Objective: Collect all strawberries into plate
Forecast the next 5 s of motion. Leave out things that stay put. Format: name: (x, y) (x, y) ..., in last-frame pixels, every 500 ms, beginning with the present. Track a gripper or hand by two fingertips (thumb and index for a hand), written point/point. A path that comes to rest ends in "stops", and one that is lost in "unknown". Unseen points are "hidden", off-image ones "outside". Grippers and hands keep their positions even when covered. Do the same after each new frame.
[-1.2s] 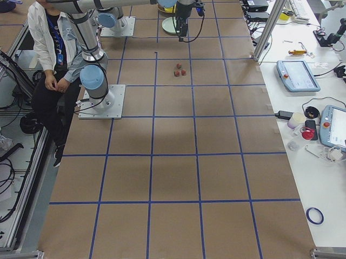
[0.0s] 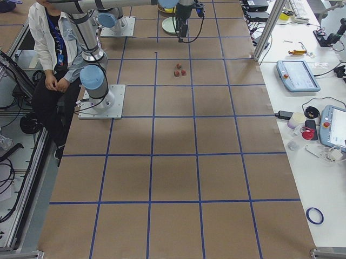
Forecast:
robot's right gripper: (177, 32)/(180, 42) (177, 32)/(180, 42) (178, 32)/(180, 42) (178, 32)/(181, 42) (178, 33)/(181, 43) (178, 37)/(180, 47) (182, 43)/(184, 53) (181, 55)/(184, 65) (181, 60)/(184, 70) (181, 64)/(184, 73) (181, 67)/(184, 75)

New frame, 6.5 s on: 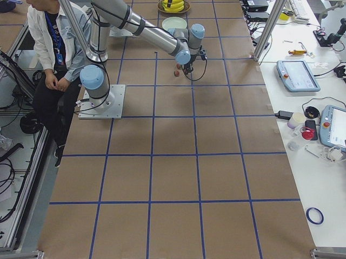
red strawberry: (184, 71) hidden hidden (180, 47) (180, 49) (179, 51) (178, 52) hidden hidden hidden hidden
robot's right gripper: (185, 70)/(186, 74) (188, 62)/(189, 66) (185, 51)/(186, 54) (181, 47)/(182, 51) (178, 47)/(179, 50) (177, 47)/(179, 53) (179, 41)/(182, 51) (181, 53)/(185, 62) (174, 62)/(180, 70) (172, 66)/(178, 75) (173, 68)/(179, 76)

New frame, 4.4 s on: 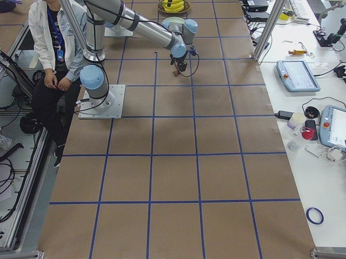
red strawberry: (177, 73) (177, 73) (178, 71) (182, 64) (185, 57) (183, 53) (177, 53) (172, 52) stops
robot's right gripper: (172, 65)/(178, 74) (173, 68)/(179, 76) (175, 71)/(179, 76) (178, 71)/(180, 74) (186, 60)/(188, 62) (183, 47)/(184, 50) (175, 48)/(176, 51) (172, 50)/(173, 53) (171, 52)/(172, 55) (171, 47)/(173, 55) (173, 49)/(177, 57)

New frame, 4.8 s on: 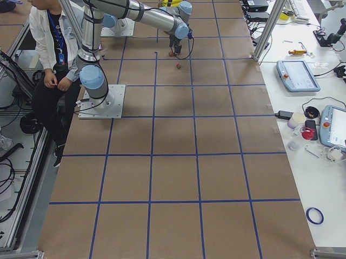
hand on the left: (57, 84)/(55, 88) (57, 84)/(55, 88) (57, 84)/(56, 88) (52, 74)/(50, 76) (42, 54)/(38, 54) (32, 36)/(27, 33) outside outside outside outside outside
hand on the right: (58, 85)/(58, 89) (58, 85)/(58, 89) (58, 85)/(58, 89) (57, 89)/(58, 93) (56, 96)/(57, 101) (55, 104)/(57, 109) stops
robot's right gripper: (171, 47)/(175, 56) (176, 53)/(182, 61) (175, 58)/(177, 66) (175, 61)/(176, 70) (176, 62)/(177, 69) (177, 66)/(177, 68) (180, 64)/(180, 64) (178, 61)/(179, 65) (181, 58)/(183, 66) (179, 61)/(181, 69) (179, 63)/(180, 70)

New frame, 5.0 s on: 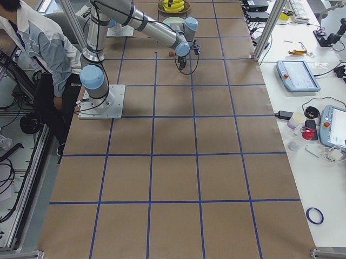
red strawberry: (181, 67) hidden hidden hidden hidden hidden hidden (173, 48) stops
hand on the right: (54, 103)/(56, 109) (54, 103)/(56, 109) (53, 104)/(55, 109) (53, 104)/(55, 110) (53, 104)/(55, 110) (52, 104)/(55, 109) (54, 102)/(56, 108) (55, 102)/(57, 107) (54, 103)/(57, 108) (52, 108)/(55, 113) (49, 115)/(54, 118)
robot's left gripper: (170, 0)/(169, 7) (170, 0)/(169, 7) outside/(170, 6) outside/(172, 1) outside outside outside outside outside outside/(173, 1) (175, 1)/(176, 10)
robot's right gripper: (179, 62)/(180, 70) (180, 65)/(180, 69) (182, 63)/(182, 66) (186, 52)/(187, 55) (180, 44)/(181, 47) (175, 42)/(176, 45) (173, 44)/(174, 47) (173, 42)/(174, 48) (174, 36)/(177, 46) (179, 42)/(182, 51) (185, 48)/(188, 57)

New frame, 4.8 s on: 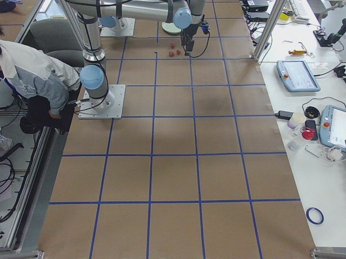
hand on the right: (50, 114)/(54, 118) (48, 116)/(53, 119) (48, 117)/(52, 119) (48, 116)/(52, 120) (48, 115)/(52, 118) (48, 114)/(52, 117) (52, 111)/(55, 115) (54, 108)/(56, 113) (51, 99)/(52, 104) (55, 91)/(56, 96) (70, 88)/(71, 93)
robot's left gripper: outside/(175, 6) (177, 9)/(177, 17) (178, 23)/(179, 30) (175, 28)/(177, 35) (175, 34)/(178, 41) (173, 38)/(177, 46) (171, 41)/(175, 48) (169, 43)/(172, 49) (171, 45)/(172, 48) (175, 40)/(176, 42) (182, 22)/(182, 25)

